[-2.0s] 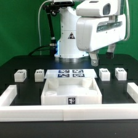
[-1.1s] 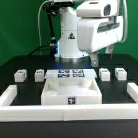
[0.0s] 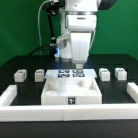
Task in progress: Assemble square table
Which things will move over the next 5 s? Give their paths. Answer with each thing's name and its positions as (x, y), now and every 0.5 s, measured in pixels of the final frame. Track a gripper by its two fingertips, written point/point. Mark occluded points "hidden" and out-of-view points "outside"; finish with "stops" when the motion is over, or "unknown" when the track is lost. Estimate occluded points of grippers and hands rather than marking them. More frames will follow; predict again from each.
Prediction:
white square tabletop: (71, 91) (71, 91) (71, 91) (71, 91) (71, 92) (71, 92) (71, 92) (85, 92) (94, 92) (103, 92) (107, 94)
gripper: (81, 73)/(81, 66) (76, 72)/(77, 66) (74, 76)/(72, 69) (73, 86)/(72, 77) (72, 86)/(72, 79) (72, 83)/(72, 82) (73, 83)/(73, 82) (89, 81)/(88, 81) (90, 82)/(90, 81) (101, 83)/(101, 82) (101, 84)/(101, 83)

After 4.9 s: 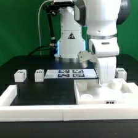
gripper: (101, 84)/(101, 83) (103, 86)/(103, 85) (104, 88)/(102, 84) (104, 91)/(101, 82) (104, 73)/(106, 67) (105, 68)/(110, 63) (101, 69)/(115, 65) (106, 68)/(124, 66) (113, 67)/(131, 66) (112, 67)/(130, 66) (113, 66)/(130, 65)

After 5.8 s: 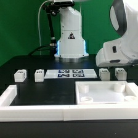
white table leg: (121, 74) (121, 74) (121, 74) (121, 74) (121, 74) (119, 63) (119, 57) (120, 52) (123, 56) (125, 60) (127, 63)
gripper: (112, 68)/(129, 66) (115, 71)/(131, 70) (114, 73)/(131, 72) (118, 73)/(125, 72) (118, 73)/(125, 72) (114, 57)/(122, 57) (115, 60)/(123, 59) (115, 51)/(124, 49) (115, 59)/(124, 58) (118, 59)/(128, 57) (127, 64)/(137, 62)

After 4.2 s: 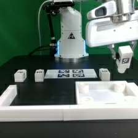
white table leg: (125, 59) (125, 61) (129, 64) (133, 67) (137, 71) (135, 76) (134, 81) (133, 84) stops
gripper: (119, 58)/(129, 57) (120, 61)/(130, 59) (127, 64)/(137, 62) (130, 68)/outside (132, 70)/outside (128, 76)/outside (127, 81)/(137, 79) (127, 84)/(137, 82) (126, 84)/(137, 83) (122, 85)/outside (120, 85)/outside

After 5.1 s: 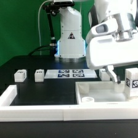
gripper: (120, 82)/outside (122, 76)/outside (124, 77)/outside (123, 79)/outside (124, 80)/outside (127, 79)/outside (127, 79)/outside (128, 77)/outside (131, 77)/outside (124, 77)/outside (126, 78)/outside

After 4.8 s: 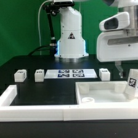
gripper: (127, 77)/outside (125, 79)/outside (123, 80)/outside (129, 79)/outside (129, 79)/outside (128, 79)/outside (127, 78)/outside (124, 78)/outside (123, 78)/outside (123, 81)/outside (126, 82)/outside

